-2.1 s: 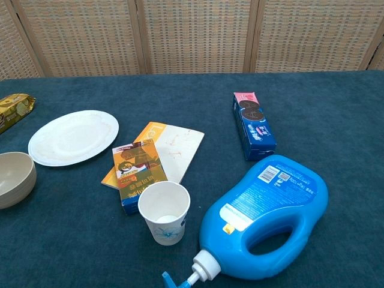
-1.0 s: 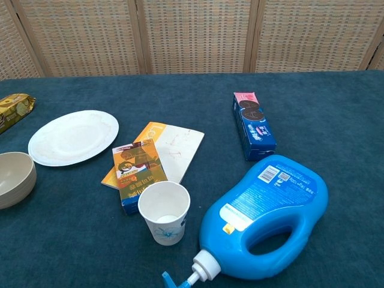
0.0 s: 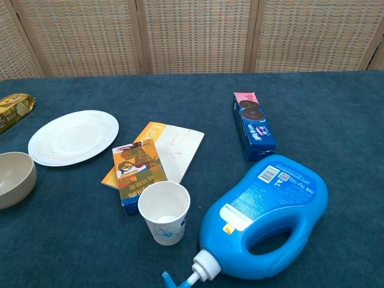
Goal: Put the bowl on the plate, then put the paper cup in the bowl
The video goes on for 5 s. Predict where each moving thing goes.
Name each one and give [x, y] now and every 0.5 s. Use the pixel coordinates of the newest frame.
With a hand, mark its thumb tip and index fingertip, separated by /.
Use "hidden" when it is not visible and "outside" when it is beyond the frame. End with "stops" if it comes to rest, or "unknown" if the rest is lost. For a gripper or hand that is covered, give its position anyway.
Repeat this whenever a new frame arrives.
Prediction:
beige bowl: [5, 179] [5, 179] [7, 177] [9, 171] [7, 147] [17, 113] [43, 115] [50, 122] [61, 123] [63, 126] [62, 127]
five-fingered robot hand: outside outside outside outside outside outside [28, 125]/[29, 119] [37, 132]/[37, 126] [49, 133]/[49, 127] [52, 146]/[60, 124] [42, 130]/[58, 96]

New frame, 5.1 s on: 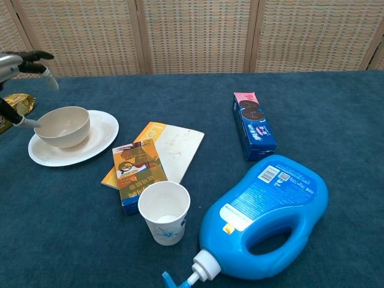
white paper cup with blue flower: [165, 212] [165, 212] [165, 212] [165, 212] [165, 212] [162, 203] [146, 164] [91, 106] [25, 86] [21, 101] [43, 109]
five-fingered robot hand: [40, 125]/[57, 89] [82, 124]/[110, 80] [112, 170]/[142, 131] [117, 204]/[146, 171] [129, 221]/[151, 196] [140, 218]/[147, 204] [134, 185]/[132, 176] [83, 126]/[79, 116] [22, 102]/[14, 92] [18, 117]/[10, 107] [34, 125]/[35, 111]

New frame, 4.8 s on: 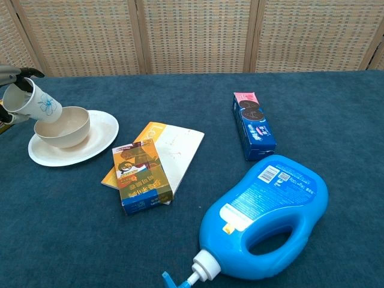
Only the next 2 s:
white paper cup with blue flower: [32, 101] [60, 120] stops
five-fingered robot hand: [29, 118]/[23, 109] [43, 136]/[53, 115] [40, 115]/[52, 86] [19, 90]/[31, 52] outside

